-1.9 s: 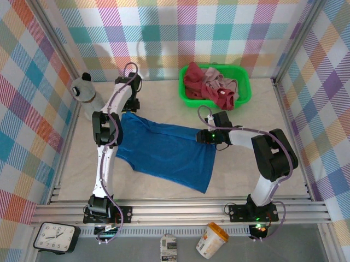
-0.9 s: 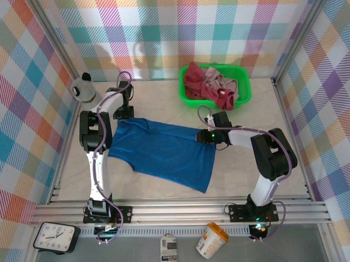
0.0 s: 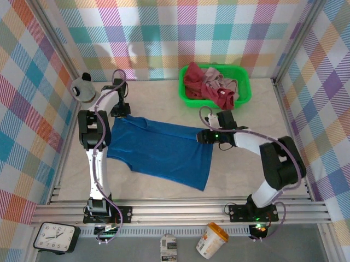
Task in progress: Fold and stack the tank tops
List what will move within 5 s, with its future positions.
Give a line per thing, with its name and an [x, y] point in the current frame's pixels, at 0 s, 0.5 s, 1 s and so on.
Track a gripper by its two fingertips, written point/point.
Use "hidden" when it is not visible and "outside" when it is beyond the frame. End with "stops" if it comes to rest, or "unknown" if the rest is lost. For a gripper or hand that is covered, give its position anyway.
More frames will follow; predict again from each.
robot's left gripper: [121, 117]/[122, 117] [116, 113]/[124, 112] [124, 154]/[134, 150] [131, 174]/[139, 169] [133, 172]/[136, 171] [133, 167]/[133, 167] [139, 154]/[139, 154] [142, 150]/[142, 149] [139, 149]/[142, 148] [128, 148]/[137, 146] [99, 164]/[108, 159]
robot's right gripper: [198, 138]/[205, 137] [194, 153]/[201, 144] [195, 185]/[197, 174] [197, 191]/[198, 181] [198, 187]/[198, 184] [199, 185]/[199, 184] [202, 173]/[202, 172] [203, 167]/[204, 165] [208, 159]/[211, 155] [206, 154]/[213, 148] [188, 170]/[194, 161]

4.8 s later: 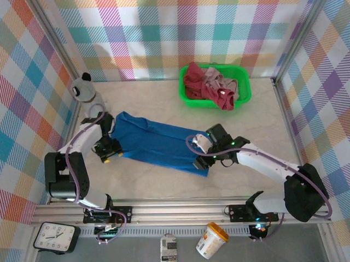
blue tank top: [159, 145] [158, 145] [158, 144] [157, 144] [157, 144] [156, 144] [156, 144] [156, 144] [157, 144] [161, 144] [174, 147]
robot's left gripper: [109, 160]/[119, 156] [95, 161]/[104, 156] [97, 150]/[102, 148] [103, 145]/[106, 143] [103, 144]/[107, 142] [102, 137]/[111, 133] [138, 145]/[148, 143] [185, 161]/[195, 163] [198, 170]/[206, 176] [199, 173]/[199, 173] [225, 169]/[225, 169]
robot's right gripper: [196, 163]/[202, 154] [187, 169]/[193, 160] [189, 169]/[194, 159] [191, 171]/[196, 161] [193, 171]/[198, 161] [203, 150]/[215, 146] [204, 139]/[216, 138] [205, 139]/[211, 139] [206, 140]/[208, 140] [208, 142]/[209, 142] [227, 144]/[228, 144]

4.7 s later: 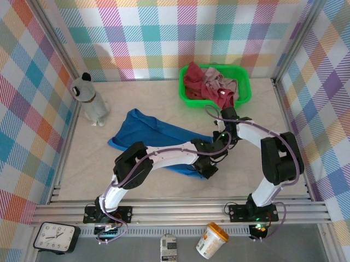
blue tank top: [164, 145] [180, 148] [169, 146] [165, 146] stops
robot's left gripper: [206, 173]/[206, 173] [223, 172]/[223, 172] [192, 159]/[192, 159] [172, 152]/[172, 152] [164, 156]/[164, 156] [171, 156]/[171, 156] [175, 155]/[175, 155] [163, 156]/[165, 155] [149, 156]/[156, 155] [156, 150]/[162, 149] [151, 154]/[156, 154]
robot's right gripper: [215, 144]/[216, 144] [227, 143]/[228, 143] [199, 129]/[200, 129] [181, 127]/[182, 127] [178, 130]/[180, 131] [188, 128]/[190, 128] [192, 126]/[194, 126] [178, 128]/[181, 129] [172, 122]/[178, 125] [174, 126]/[177, 128] [170, 128]/[173, 129]

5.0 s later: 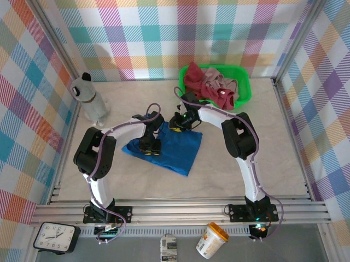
blue tank top: [164, 145] [164, 145] [164, 145] [167, 145] [182, 148] [199, 151] [197, 152] [189, 151] [181, 150] [176, 152] [169, 154]
robot's left gripper: [151, 154]/[156, 154] [162, 152]/[171, 153] [180, 167]/[189, 171] [185, 168]/[185, 168] [203, 167]/[203, 167] [227, 158]/[227, 158] [211, 159]/[211, 159] [191, 153]/[191, 153] [173, 160]/[173, 160] [165, 164]/[165, 164] [154, 168]/[155, 168]
robot's right gripper: [170, 128]/[173, 129] [195, 128]/[203, 130] [196, 137]/[204, 139] [199, 138]/[200, 138] [217, 139]/[218, 139] [235, 132]/[236, 132] [208, 127]/[209, 127] [196, 123]/[198, 125] [180, 123]/[181, 124] [170, 126]/[172, 127] [164, 128]/[169, 132]

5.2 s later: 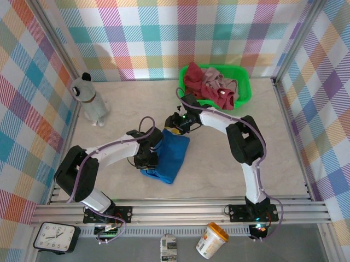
blue tank top: [166, 155] [165, 155] [162, 157] [159, 154] [159, 150] [159, 148] [160, 147] [158, 137] [154, 118] [149, 105] [147, 104]
robot's left gripper: [148, 167]/[151, 167] [141, 166]/[150, 165] [139, 167]/[144, 167] [134, 159]/[137, 160] [134, 139]/[142, 142] [128, 149]/[141, 149] [139, 152]/[144, 151] [140, 138]/[141, 138] [135, 117]/[136, 117] [131, 107]/[133, 106] [128, 102]/[134, 100]
robot's right gripper: [166, 127]/[172, 131] [176, 129]/[183, 129] [179, 142]/[184, 141] [180, 153]/[183, 152] [180, 151]/[185, 151] [178, 143]/[186, 144] [175, 143]/[180, 143] [175, 134]/[182, 134] [194, 106]/[204, 106] [219, 90]/[234, 89] [220, 96]/[224, 97]

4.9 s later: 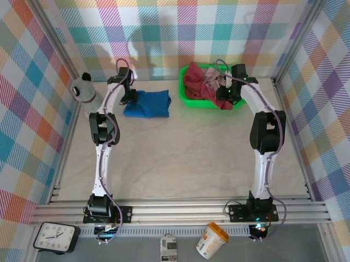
red tank top: [206, 89] [213, 87] [212, 88] [189, 108] [184, 139] [184, 152] [188, 153] [186, 152] [186, 151] [213, 136] [232, 126]
robot's left gripper: [128, 102]/[133, 101] [126, 95]/[134, 93] [131, 94]/[142, 90] [123, 99]/[137, 95] [141, 138]/[154, 136] [184, 149]/[197, 153] [194, 152]/[205, 157] [186, 144]/[198, 150] [191, 144]/[194, 145] [205, 142]/[206, 142] [226, 126]/[226, 126]
robot's right gripper: [218, 97]/[227, 97] [224, 85]/[225, 85] [216, 66]/[218, 66] [192, 75]/[193, 75] [201, 132]/[202, 132] [211, 139]/[214, 140] [221, 138]/[225, 140] [220, 141]/[222, 143] [219, 141]/[220, 142] [231, 123]/[232, 124] [258, 85]/[259, 86]

